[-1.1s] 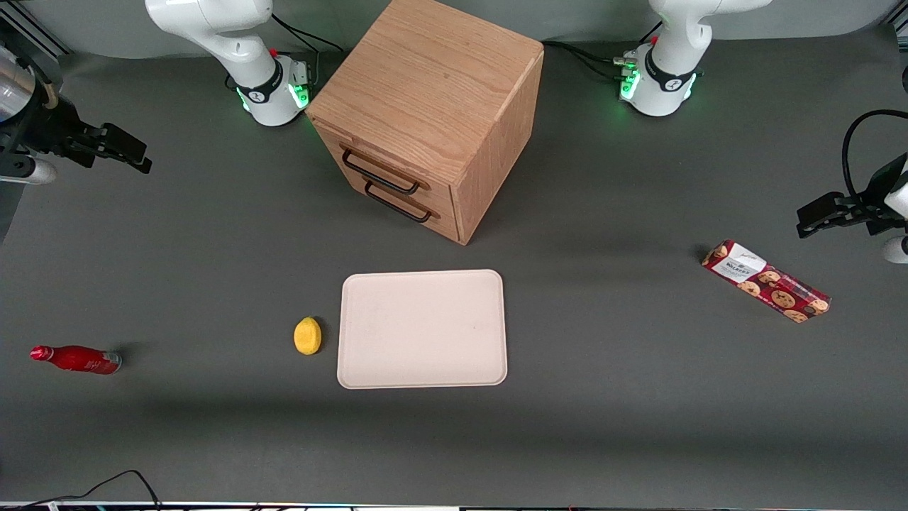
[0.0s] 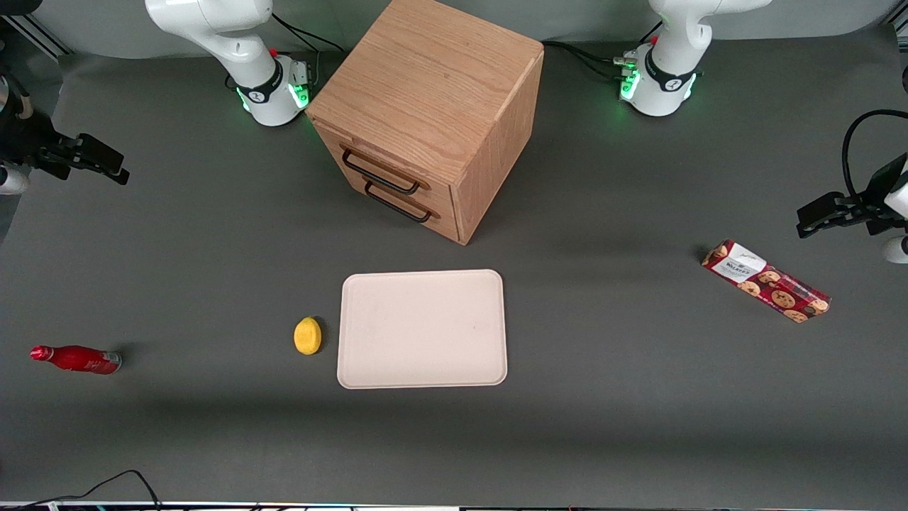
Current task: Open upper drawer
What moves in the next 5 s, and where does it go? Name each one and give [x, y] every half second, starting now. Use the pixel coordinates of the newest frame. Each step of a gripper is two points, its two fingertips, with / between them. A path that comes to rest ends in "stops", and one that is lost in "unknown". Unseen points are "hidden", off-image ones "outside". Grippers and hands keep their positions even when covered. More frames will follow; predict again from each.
wooden upper drawer with black handle: [416, 124] [416, 124] [416, 124] [416, 124] [416, 124] [416, 124] [416, 124] [416, 124] [415, 124] [413, 128] [398, 149]
gripper: [71, 175]/[125, 180] [68, 167]/[124, 171] [162, 153]/[218, 137] [250, 139]/[298, 110] [330, 167]/[362, 128] [339, 193]/[366, 154] [352, 209]/[379, 172] [354, 209]/[378, 173] [358, 211]/[382, 176] [358, 217]/[383, 182] [342, 244]/[369, 210]

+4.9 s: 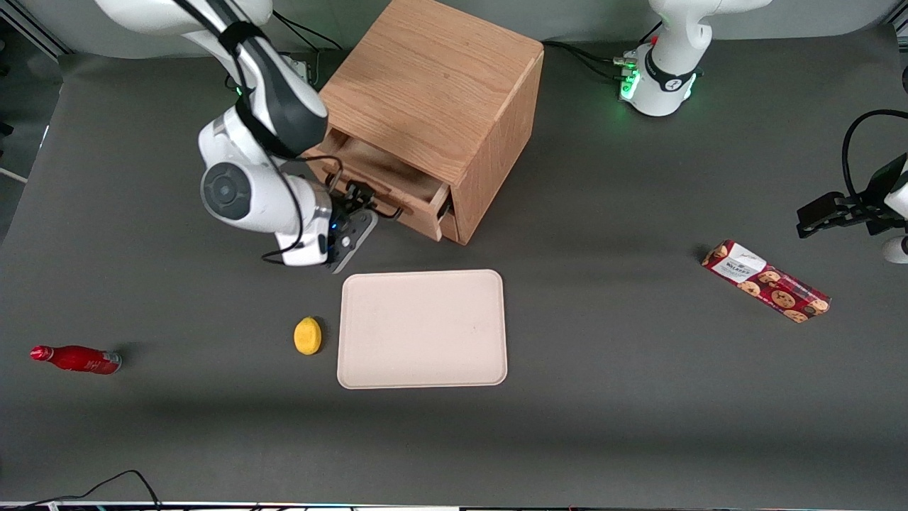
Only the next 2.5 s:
wooden upper drawer with black handle: [402, 145] [377, 182] [367, 197] stops
gripper: [347, 239]/[372, 205] [314, 282]/[341, 246] [285, 313]/[313, 273] [210, 266]/[258, 231] [167, 195]/[221, 183] [147, 173]/[201, 167]

